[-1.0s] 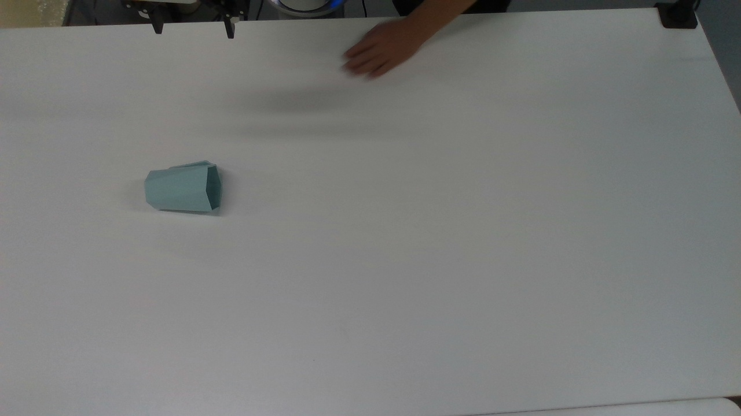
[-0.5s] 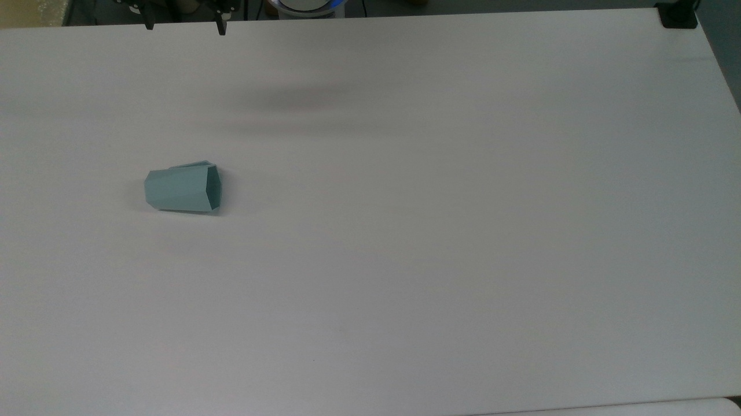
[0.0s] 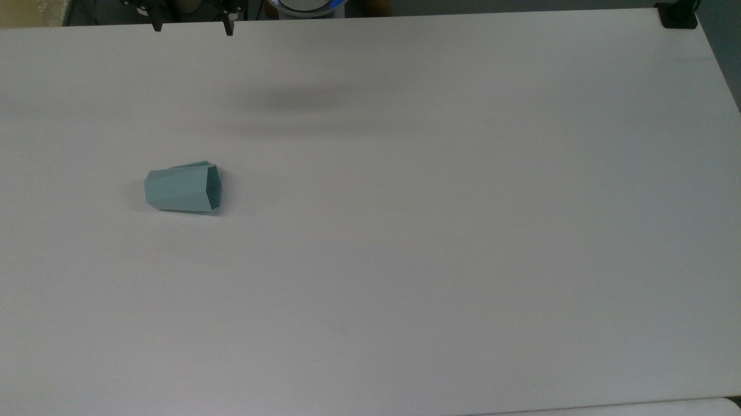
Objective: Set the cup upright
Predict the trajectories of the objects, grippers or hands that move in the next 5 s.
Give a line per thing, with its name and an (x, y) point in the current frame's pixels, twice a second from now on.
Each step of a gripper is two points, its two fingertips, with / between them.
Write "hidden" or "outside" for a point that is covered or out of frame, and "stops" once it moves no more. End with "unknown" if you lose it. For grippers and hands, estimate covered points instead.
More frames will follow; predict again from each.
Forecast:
teal hexagonal cup: (184, 188) (184, 188) (184, 188) (184, 188) (184, 188) (184, 188) (184, 188) (182, 190) (173, 183) (226, 128) (267, 124)
black robot gripper: (157, 30)/(229, 35) (186, 51)/(259, 67) (221, 114)/(275, 143) (212, 143)/(256, 167) (193, 160)/(232, 182) (175, 166)/(211, 185) (174, 175)/(188, 184) (173, 178)/(179, 181) (155, 168)/(161, 171) (195, 116)/(202, 118) (238, 120)/(244, 119)

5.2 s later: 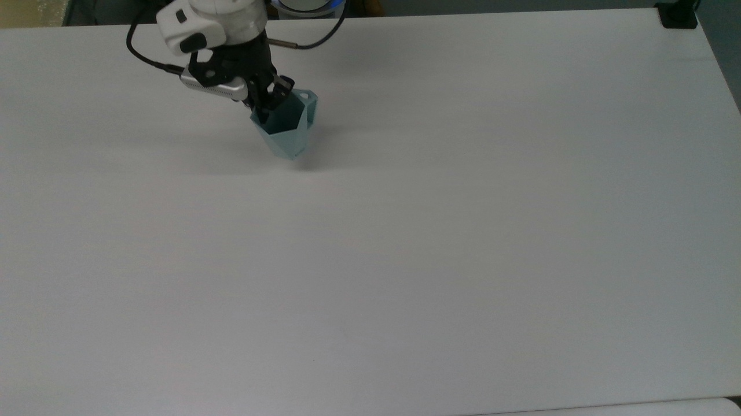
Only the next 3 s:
teal hexagonal cup: (285, 122) (292, 151) stops
black robot gripper: (257, 121)/(263, 120) (266, 147)/(272, 145) (269, 150)/(274, 148) (258, 143)/(285, 150) (237, 117)/(288, 131) (182, 54)/(248, 63) (158, 20)/(228, 27)

